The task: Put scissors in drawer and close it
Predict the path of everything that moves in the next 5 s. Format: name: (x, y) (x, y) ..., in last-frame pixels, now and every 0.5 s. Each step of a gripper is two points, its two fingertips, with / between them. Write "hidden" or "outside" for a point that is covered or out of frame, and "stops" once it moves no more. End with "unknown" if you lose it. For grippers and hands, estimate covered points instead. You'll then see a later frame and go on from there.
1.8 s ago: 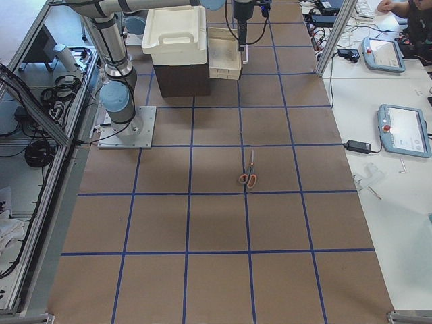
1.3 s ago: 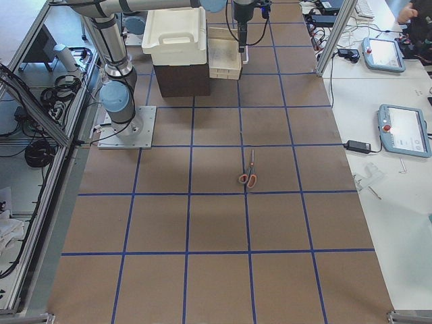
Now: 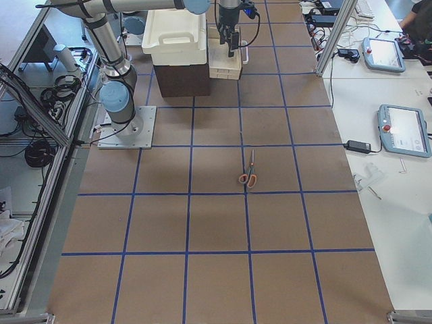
robot's right gripper: (223, 44)/(231, 56) (220, 52)/(231, 62) (224, 68)/(241, 79) (233, 106)/(253, 113) (241, 142)/(261, 145) (240, 158)/(259, 161) (240, 160)/(259, 161) (241, 165)/(260, 164) (243, 168)/(260, 167) (245, 171)/(259, 170) (246, 174)/(253, 174)

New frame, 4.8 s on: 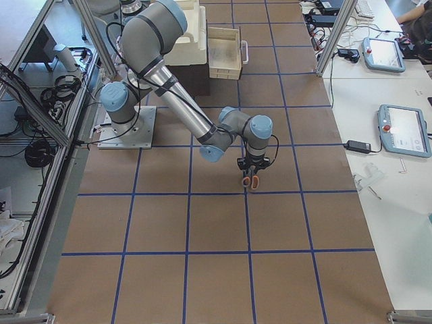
orange-handled scissors: (252, 174) (255, 169) (258, 163) (258, 146) (256, 115) (247, 86) (239, 57) (233, 50) (229, 49) (225, 49) (224, 51)
robot's right gripper: (246, 173)/(255, 173) (245, 174)/(252, 174) (251, 167)/(258, 167) (256, 145)/(264, 146) (254, 113)/(261, 114) (250, 79)/(257, 80) (240, 54)/(246, 55) (229, 43)/(235, 44) (224, 45)/(230, 45) (223, 48)/(229, 48) (222, 51)/(228, 51)

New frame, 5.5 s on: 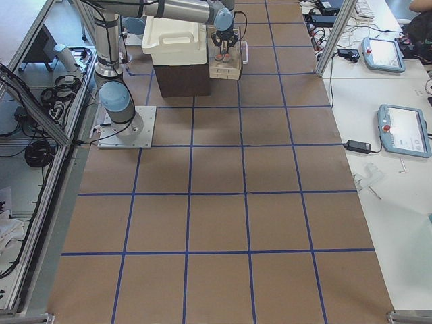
robot's left gripper: outside outside outside outside outside outside outside (223, 8)/(238, 13) (226, 11)/(240, 17) (243, 19)/(256, 25) (255, 31)/(262, 39)
robot's right gripper: (221, 53)/(227, 53) (221, 53)/(228, 53) (221, 46)/(237, 47) (229, 38)/(247, 41) (236, 42)/(253, 49) (239, 44)/(251, 55) (241, 48)/(249, 59) (243, 45)/(248, 58) (242, 44)/(244, 57) stops

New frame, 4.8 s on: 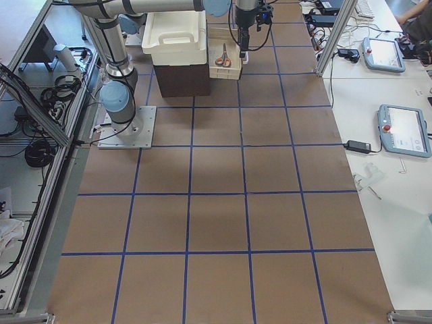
wooden drawer with white handle: (225, 53) (225, 53) (225, 53) (225, 53) (225, 53) (224, 53) (223, 52) (218, 51) (211, 51) (204, 51) (201, 51)
robot's left gripper: (249, 24)/(259, 31) (257, 39)/(261, 48) (255, 50)/(256, 59) (254, 53)/(255, 62) (251, 55)/(253, 64) (247, 56)/(250, 65) (244, 55)/(246, 64) (239, 51)/(241, 60) (233, 48)/(235, 57) (227, 45)/(229, 54) (226, 44)/(228, 53)

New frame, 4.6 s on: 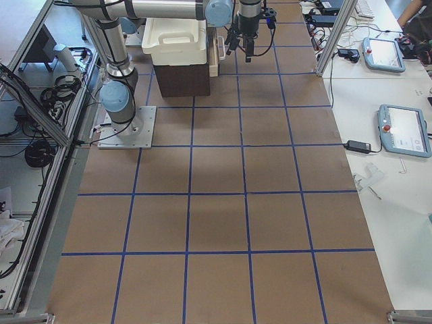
wooden drawer with white handle: (203, 51) (200, 51) (197, 51) (195, 51) stops
robot's left gripper: (227, 45)/(228, 54) (226, 44)/(228, 53) (222, 44)/(224, 54) (218, 41)/(219, 51) (217, 42)/(217, 52) (214, 43)/(215, 53) (218, 42)/(219, 52) (233, 24)/(234, 33) outside/(240, 2) outside outside

